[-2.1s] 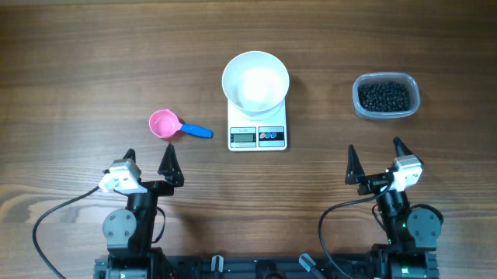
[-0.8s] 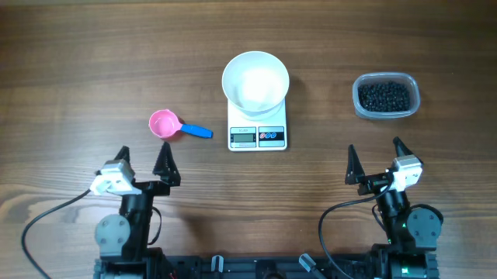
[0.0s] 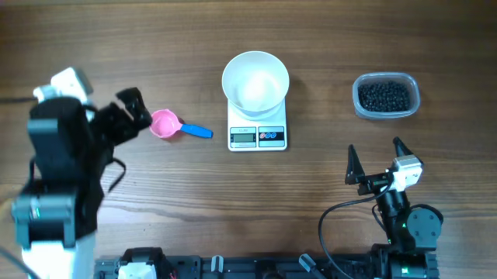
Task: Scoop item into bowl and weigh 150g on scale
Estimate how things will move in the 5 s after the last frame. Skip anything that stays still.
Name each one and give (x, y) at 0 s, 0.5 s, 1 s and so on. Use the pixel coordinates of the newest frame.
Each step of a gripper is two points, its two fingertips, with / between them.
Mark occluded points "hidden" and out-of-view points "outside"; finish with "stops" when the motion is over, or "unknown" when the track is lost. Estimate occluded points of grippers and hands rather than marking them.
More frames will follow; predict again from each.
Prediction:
pink scoop with blue handle: (175, 126) (175, 126) (175, 126) (175, 126) (175, 126) (175, 126) (180, 127) (172, 127) (148, 127) (147, 137) (152, 141)
robot's left gripper: (94, 112)/(138, 92) (141, 104)/(177, 86) (140, 139)/(161, 111) (151, 155)/(164, 129) (152, 149)/(161, 128) (157, 142)/(161, 126) (170, 134)/(172, 131) (163, 144)/(163, 144) (134, 135)/(134, 134) (138, 156)/(138, 156) (144, 158)/(144, 158)
robot's right gripper: (351, 146)/(393, 138) (351, 146)/(393, 138) (351, 146)/(393, 138) (351, 146)/(393, 138) (351, 146)/(393, 138) (351, 146)/(393, 138) (351, 146)/(393, 138) (351, 146)/(393, 138) (351, 146)/(393, 138) (351, 146)/(393, 139) (356, 143)/(344, 154)

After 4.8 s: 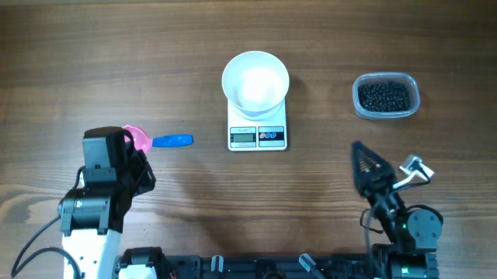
pink scoop with blue handle: (148, 140) (158, 143) (173, 145) (195, 146) (214, 145) (230, 143) (234, 143) (235, 143) (235, 143) (235, 142) (287, 127)
robot's left gripper: (141, 157)/(141, 157) (151, 159)/(151, 159) (168, 161)/(167, 161) (188, 157)/(188, 157) (204, 158)/(204, 158) (221, 154)/(221, 154) (224, 156)/(224, 156) (226, 155)/(227, 154) (226, 155)/(226, 154) (226, 155)/(226, 153) (220, 161)/(219, 125)
robot's right gripper: (354, 143)/(352, 152) (339, 150)/(340, 157) (315, 130)/(324, 136) (280, 162)/(294, 157) (256, 169)/(271, 164) (243, 154)/(253, 153) (245, 150)/(251, 150) (243, 151)/(248, 151) (245, 151)/(247, 151) (245, 149)/(245, 149) (262, 144)/(263, 144)

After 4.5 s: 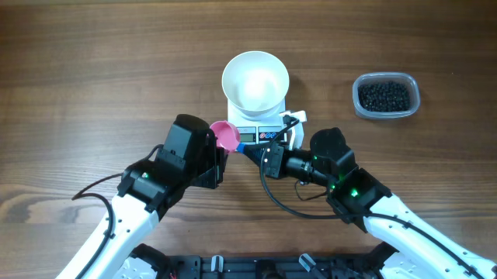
pink scoop with blue handle: (235, 142) (287, 127) (340, 112) (382, 101) hidden hidden (415, 74) (408, 76) (408, 77) (409, 70) (409, 68)
robot's left gripper: (226, 155)/(226, 153) (220, 161)/(219, 125) (195, 155)/(201, 118) (191, 154)/(209, 123) (178, 149)/(202, 121) (178, 147)/(203, 121) (201, 132)/(238, 118) (251, 135)/(251, 135) (263, 140)/(263, 140) (260, 136)/(260, 136) (264, 133)/(264, 133)
robot's right gripper: (245, 149)/(245, 149) (262, 144)/(263, 144) (333, 128)/(334, 128) (394, 111)/(395, 111) (408, 90)/(410, 90) (401, 88)/(402, 88) (409, 80)/(410, 80) (408, 79)/(409, 79) (407, 80)/(409, 80) (409, 74)/(410, 74) (409, 72)/(411, 72)

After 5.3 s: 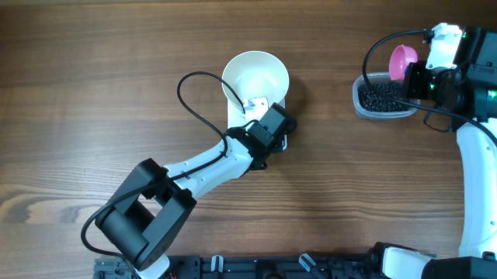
pink scoop with blue handle: (409, 67) (409, 67) (409, 67) (409, 69) (403, 73) (392, 73) (385, 73) (380, 68) (381, 65) (381, 63) (390, 64)
robot's left gripper: (264, 134)/(264, 134) (264, 135)/(264, 135) (264, 135)/(264, 135) (262, 127)/(264, 127) (213, 129)/(254, 121) (158, 125)/(196, 109) (125, 127)/(164, 110) (137, 121)/(176, 110) (135, 119)/(179, 125) (134, 108)/(179, 125) (156, 115)/(193, 144)
robot's right gripper: (409, 72)/(411, 72) (409, 72)/(411, 72) (409, 72)/(411, 72) (409, 72)/(410, 72) (402, 77)/(403, 77) (393, 76)/(394, 76) (383, 84)/(384, 84) (385, 66)/(386, 66) stops

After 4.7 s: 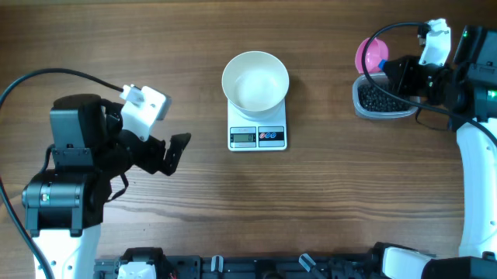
pink scoop with blue handle: (381, 62) (396, 66) (410, 70) (416, 79) (413, 85) (408, 89) (402, 94) (396, 97) (394, 97) (398, 98) (401, 99)
robot's left gripper: (149, 113)/(189, 137) (158, 116)/(194, 147) stops
robot's right gripper: (385, 66)/(386, 66) (385, 66)/(386, 66) (391, 84)/(392, 84) (423, 87)/(424, 87) (417, 83)/(419, 83) (410, 87)/(412, 87) (395, 93)/(396, 93) (391, 99)/(392, 99) (399, 99)/(400, 99) (395, 101)/(396, 101) (412, 104)/(412, 104)

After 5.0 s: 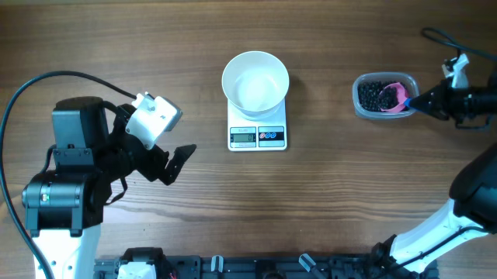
pink scoop with blue handle: (401, 99) (382, 90) (363, 80) (344, 71) (299, 66) (274, 74) (278, 69) (282, 64) (287, 59) hidden hidden
robot's right gripper: (412, 104)/(412, 104) (426, 104)/(426, 104) (409, 89)/(409, 90) (356, 76)/(356, 76) (309, 71)/(309, 71) (282, 78)/(283, 78) (278, 78)/(278, 77) (273, 79)/(274, 78) (299, 61)/(300, 60) (394, 73)/(395, 73) (402, 100)/(403, 99)

